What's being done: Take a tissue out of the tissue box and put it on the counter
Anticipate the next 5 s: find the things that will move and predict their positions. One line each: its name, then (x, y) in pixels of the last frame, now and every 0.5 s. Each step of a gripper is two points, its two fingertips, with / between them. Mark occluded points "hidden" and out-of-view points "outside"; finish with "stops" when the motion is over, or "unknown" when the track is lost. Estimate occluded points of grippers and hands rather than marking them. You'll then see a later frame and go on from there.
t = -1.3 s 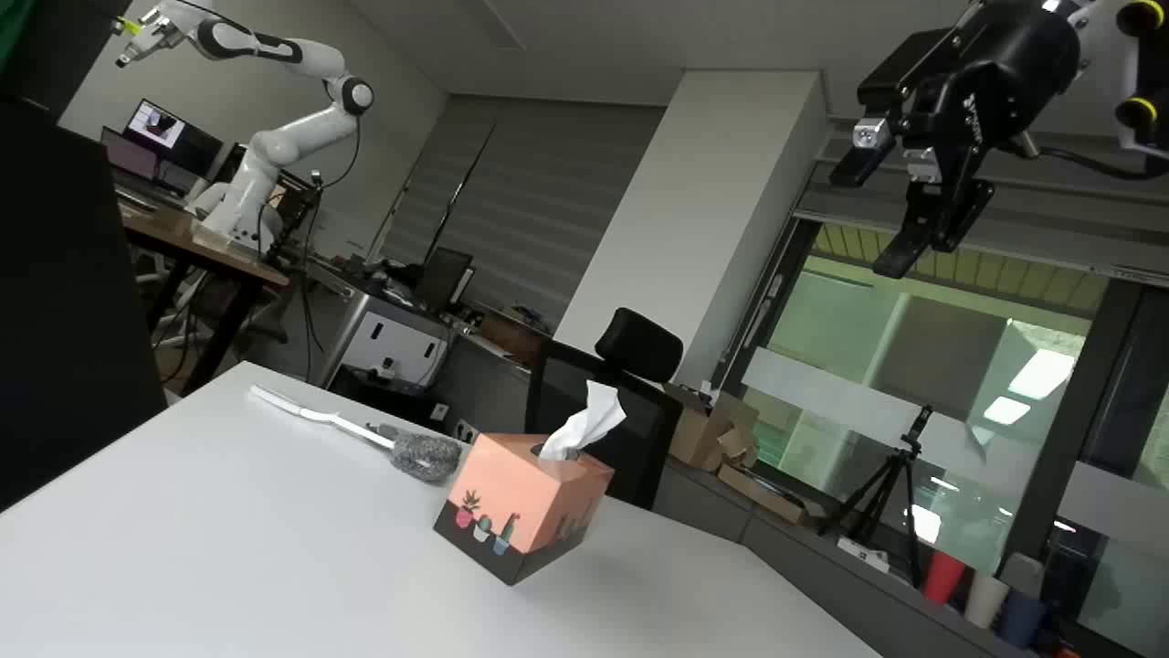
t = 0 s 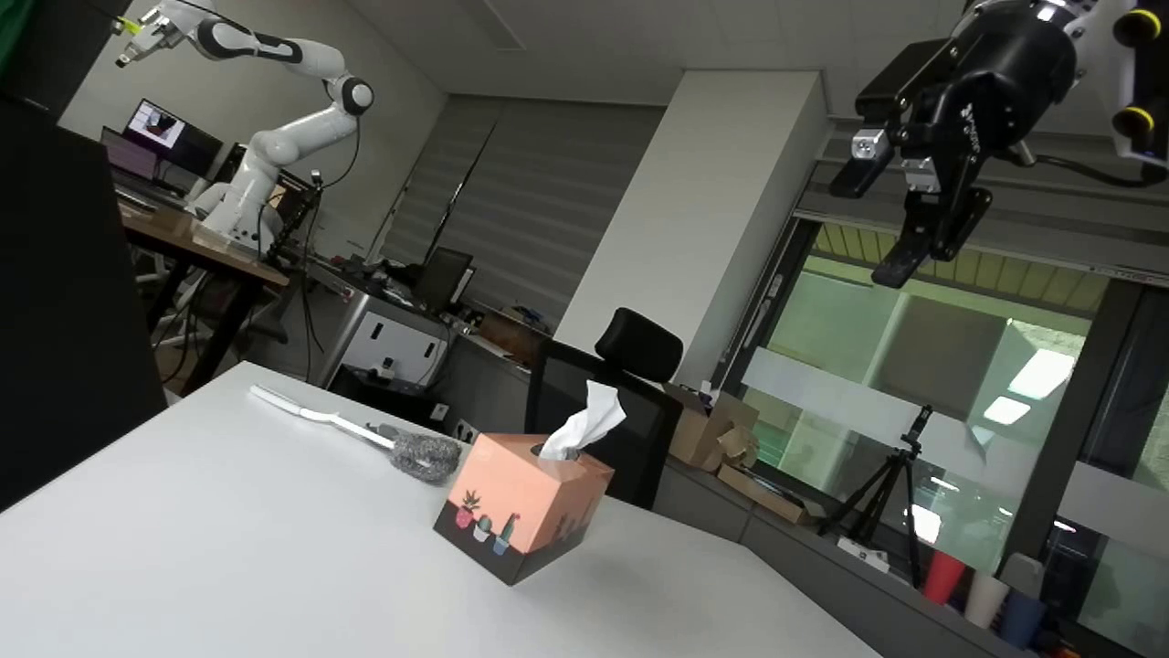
gripper: (881, 278)/(845, 196) (850, 307)/(809, 245) (841, 312)/(799, 251) (833, 317)/(790, 258) (791, 354)/(745, 308) (760, 374)/(715, 337) (745, 364)/(701, 333) (741, 363)/(697, 331) (739, 365)/(695, 334) (710, 387)/(667, 357) (672, 402)/(625, 372)

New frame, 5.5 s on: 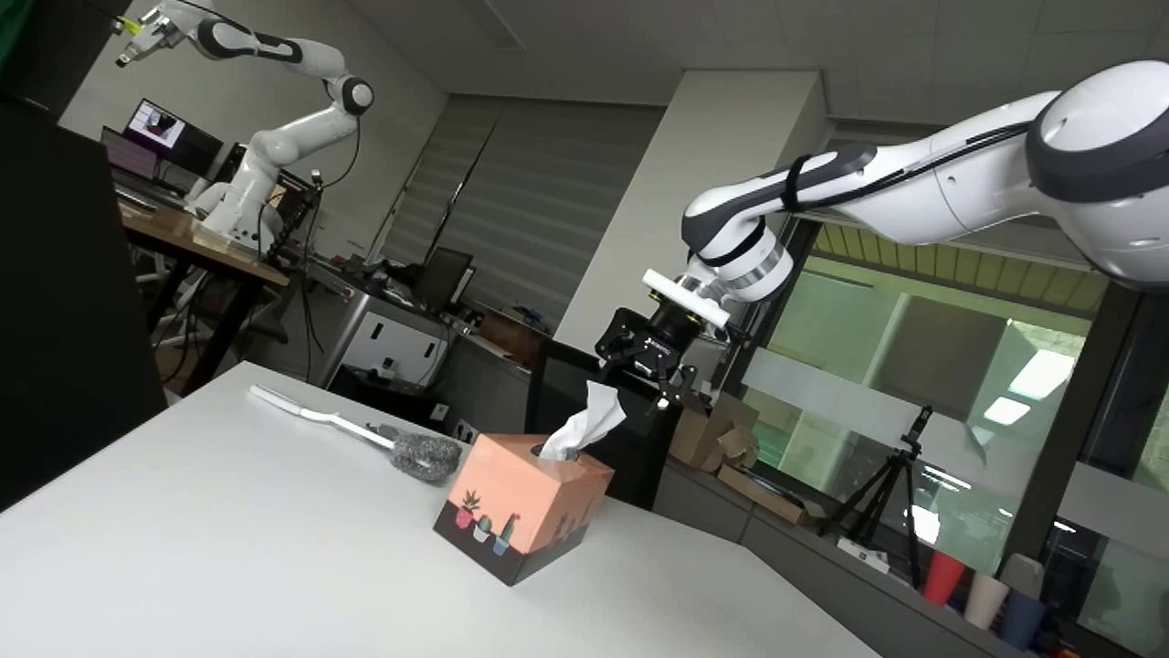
white tissue: (579, 430) (579, 430) (579, 430) (604, 424) (643, 397) (721, 428) (806, 467) (844, 523) (849, 538) (829, 546) (793, 572)
pink and black tissue box: (522, 504) (522, 504) (522, 504) (528, 503) (552, 501) stops
gripper: (644, 419)/(598, 387) (625, 423)/(596, 403) (614, 412)/(609, 408) (634, 393)/(634, 393) (676, 357)/(676, 357) (751, 385)/(750, 385) (842, 415)/(842, 415) (863, 470)/(862, 470) (860, 472)/(860, 473) (849, 476)/(849, 476) (810, 517)/(810, 517)

